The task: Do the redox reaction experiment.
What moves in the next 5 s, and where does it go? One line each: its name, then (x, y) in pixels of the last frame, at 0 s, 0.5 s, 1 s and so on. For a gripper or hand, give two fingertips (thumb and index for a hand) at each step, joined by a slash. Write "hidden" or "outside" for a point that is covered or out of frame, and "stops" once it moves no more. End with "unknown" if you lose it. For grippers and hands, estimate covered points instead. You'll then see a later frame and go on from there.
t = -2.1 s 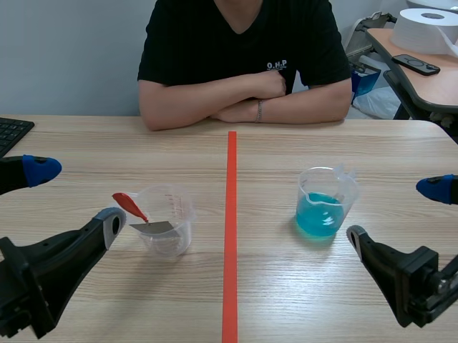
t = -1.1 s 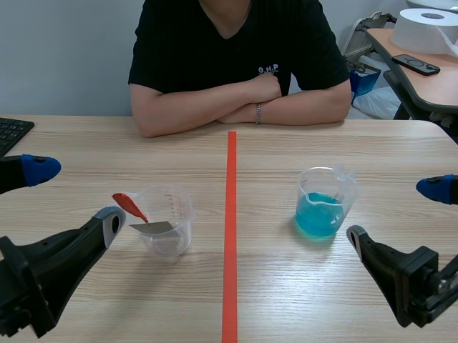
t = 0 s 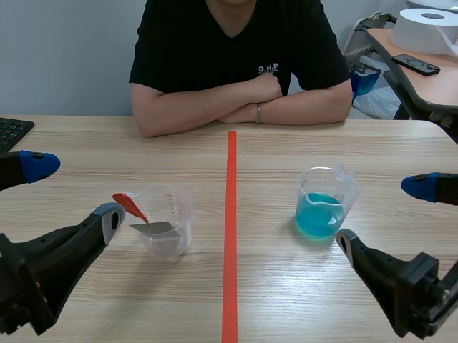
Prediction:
metal plate with red tag: (152, 226) (152, 226) (152, 226) (152, 226) (152, 226) (152, 226) (153, 223) (155, 217) (147, 204) (150, 168) (200, 132)
robot's left gripper: (61, 170)/(117, 211) (60, 177)/(117, 223) (30, 267)/(58, 295) outside outside outside outside outside outside stops
robot's right gripper: (354, 231)/(416, 186) (328, 252)/(383, 195) (276, 252)/(326, 184) (225, 258)/(273, 176) (169, 249)/(217, 164) (120, 231)/(170, 161) (118, 212)/(154, 166) (136, 188)/(138, 186) (117, 165)/(119, 162) (91, 106)/(93, 104) (159, 55)/(162, 53)

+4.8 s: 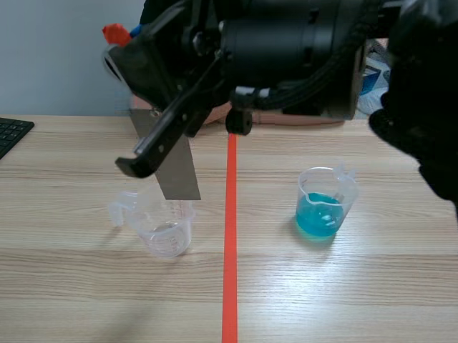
metal plate with red tag: (165, 141) (253, 119) (318, 108) (356, 124) (360, 125) stops
robot's left gripper: outside outside outside outside outside outside (10, 169)/(10, 169) (159, 148)/(159, 148) (241, 160)/(241, 160) (294, 154)/(294, 154) (311, 147)/(311, 147)
robot's right gripper: (118, 62)/(121, 60) (232, 39)/(233, 37) (317, 13)/(318, 11) (368, 54)/(369, 53) (373, 51)/(374, 50) stops

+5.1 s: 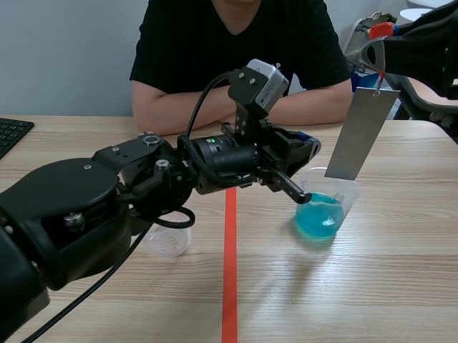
metal plate with red tag: (361, 123) (361, 123) (361, 123) (361, 123) (361, 123) (361, 123) (361, 123) (360, 124) (355, 127) (351, 129) (353, 146)
hand on the left: (223, 111)/(216, 119) (223, 111)/(216, 119) (223, 111)/(216, 119) (223, 111)/(216, 119) (223, 111)/(216, 119) (223, 111)/(216, 119) (222, 109)/(215, 117) (219, 102)/(213, 112) (216, 96)/(212, 105) (214, 91)/(210, 99) (214, 91)/(210, 99)
hand on the right: (273, 73)/(278, 82) (273, 73)/(278, 82) (273, 73)/(278, 82) (273, 73)/(278, 82) (273, 73)/(278, 82) (273, 73)/(278, 82) (274, 61)/(283, 70) (270, 35)/(285, 42) (255, 16)/(270, 19) (243, 0)/(258, 0) (242, 0)/(257, 0)
robot's left gripper: (315, 147)/(315, 147) (319, 147)/(319, 147) (319, 148)/(319, 148) (319, 148)/(319, 148) (320, 147)/(320, 147) (314, 156)/(314, 156) (299, 159)/(299, 159) (147, 151)/(147, 151) (4, 279)/(4, 279) outside outside
robot's right gripper: (373, 48)/(374, 47) (373, 48)/(374, 47) (373, 48)/(374, 47) (373, 48)/(374, 47) (373, 48)/(374, 47) (373, 48)/(374, 47) (373, 48)/(374, 47) (373, 48)/(374, 47) (362, 53)/(363, 52) (361, 55)/(362, 54) (357, 81)/(358, 80)

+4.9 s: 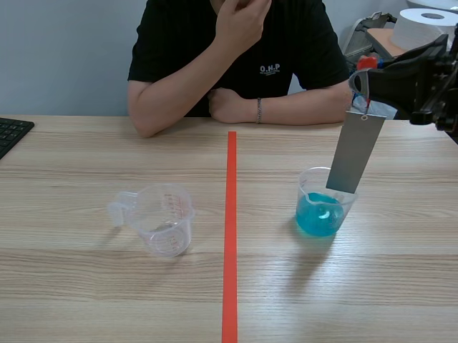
metal plate with red tag: (356, 144) (341, 156) (339, 179) (336, 177) (336, 177) (336, 177) (336, 177) (343, 156) (354, 126) (362, 105) (360, 102)
hand on the left: (214, 91)/(210, 99) (214, 91)/(210, 99) (214, 91)/(210, 99) (214, 91)/(210, 99) (214, 91)/(210, 99) (214, 91)/(210, 99) (222, 107)/(218, 118) stops
hand on the right: (242, 0)/(256, 0) (242, 0)/(258, 0) (239, 0)/(259, 0) (215, 0)/(247, 0) (218, 0)/(254, 0) (250, 0)/(276, 0) (276, 71)/(282, 78) (270, 72)/(276, 81) stops
robot's right gripper: (360, 77)/(361, 77) (348, 95)/(349, 94) (343, 126)/(344, 125) (337, 123)/(338, 122) (337, 123)/(338, 122) (337, 123)/(338, 122) (337, 122)/(338, 122) (346, 99)/(347, 98) (363, 56)/(364, 56) (377, 20)/(378, 20) (375, 14)/(376, 14)

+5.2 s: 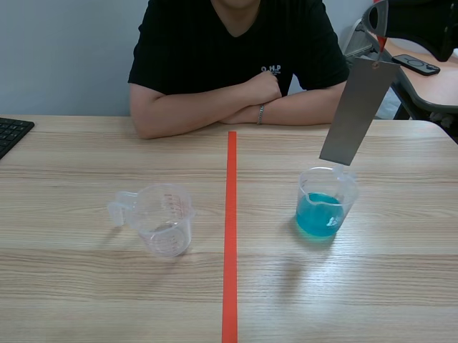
robot's left gripper: outside (18, 199)/(18, 199) (141, 141)/(141, 141) (233, 142)/(233, 142) (278, 143)/(278, 143) (309, 136)/(309, 136) (309, 136)/(309, 136) (309, 136)/(309, 136) (307, 131)/(307, 131) (192, 137)/(192, 137) (57, 220)/(57, 220)

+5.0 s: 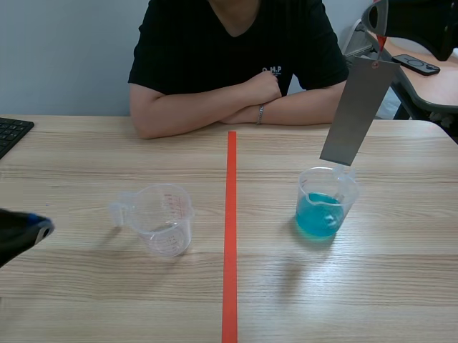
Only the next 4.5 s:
metal plate with red tag: (360, 101) (362, 114) (358, 128) (339, 157) (335, 179) (336, 179) (336, 179) (336, 179) (336, 179) (340, 174)
hand on the left: (222, 109)/(218, 119) (222, 109)/(218, 119) (222, 109)/(218, 119) (221, 108)/(216, 118) (217, 101)/(211, 111) (214, 91)/(210, 99) stops
hand on the right: (270, 72)/(276, 81) (270, 72)/(276, 81) (270, 72)/(276, 81) (271, 65)/(277, 74) (267, 29)/(274, 36) (249, 0)/(261, 1) (259, 12)/(269, 17) (272, 71)/(279, 79) stops
robot's left gripper: (57, 220)/(57, 220) outside outside stops
robot's right gripper: (375, 13)/(376, 13) (373, 25)/(374, 25) (366, 55)/(367, 55) (343, 97)/(344, 96) (337, 127)/(337, 126) (337, 128)/(338, 127) (337, 128)/(338, 127) (337, 128)/(338, 127) (337, 128)/(338, 127) (341, 122)/(342, 122)

